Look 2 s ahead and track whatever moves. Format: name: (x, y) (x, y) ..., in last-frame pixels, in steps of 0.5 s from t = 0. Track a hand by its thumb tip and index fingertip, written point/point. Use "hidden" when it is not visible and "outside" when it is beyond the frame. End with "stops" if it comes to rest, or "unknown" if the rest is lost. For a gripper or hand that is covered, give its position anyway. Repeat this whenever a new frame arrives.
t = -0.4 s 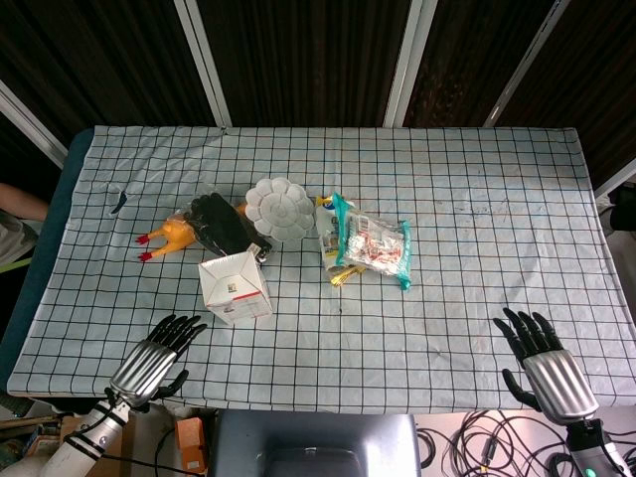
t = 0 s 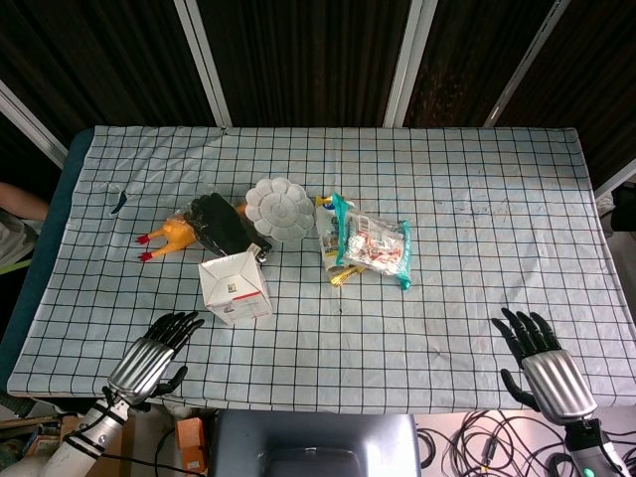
left robot hand: (185, 367)/(204, 321) (182, 350)/(197, 307) (200, 361)/(220, 321) (201, 366)/(219, 324) (145, 397)/(158, 346)

